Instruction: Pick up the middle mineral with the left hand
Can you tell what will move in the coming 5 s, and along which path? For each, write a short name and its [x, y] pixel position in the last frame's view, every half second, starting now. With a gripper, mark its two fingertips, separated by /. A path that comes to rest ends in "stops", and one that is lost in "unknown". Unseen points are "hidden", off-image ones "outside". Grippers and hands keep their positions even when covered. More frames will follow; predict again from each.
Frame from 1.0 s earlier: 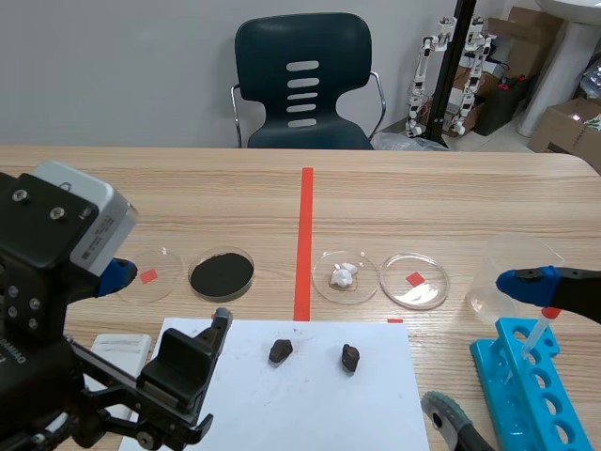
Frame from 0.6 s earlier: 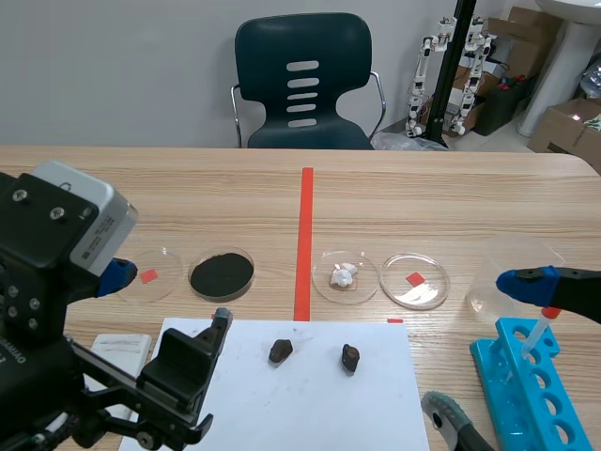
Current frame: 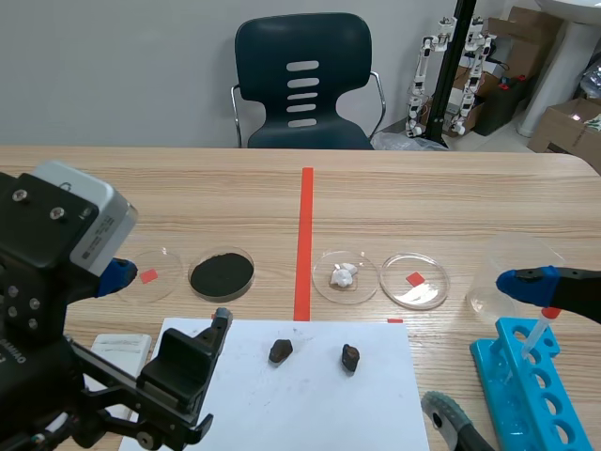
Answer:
robot's left gripper: [136, 278]/[214, 316] [151, 303]/[226, 338] [219, 339]/[284, 376] [274, 327]/[336, 359] [276, 320]/[327, 347] [267, 323]/[315, 349] [262, 329]/[309, 355] [266, 326]/[313, 352] [266, 334]/[313, 359] [268, 336]/[310, 359] [280, 344]/[292, 351]

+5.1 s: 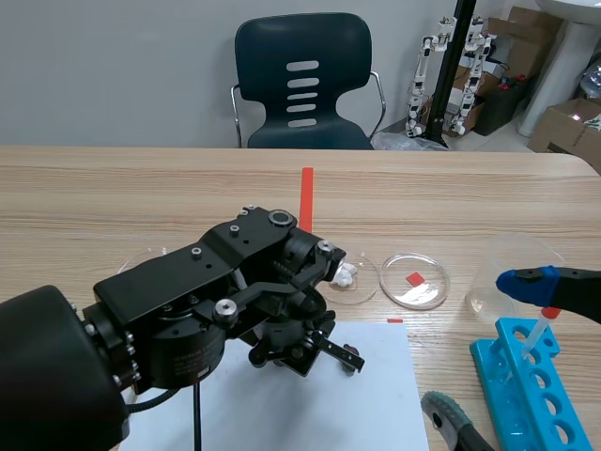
robot's left gripper: [280, 345]/[291, 351] [274, 337]/[284, 341] [232, 273]/[243, 275] [140, 212]/[154, 214] [130, 218]/[147, 222] [130, 211]/[147, 215] stops

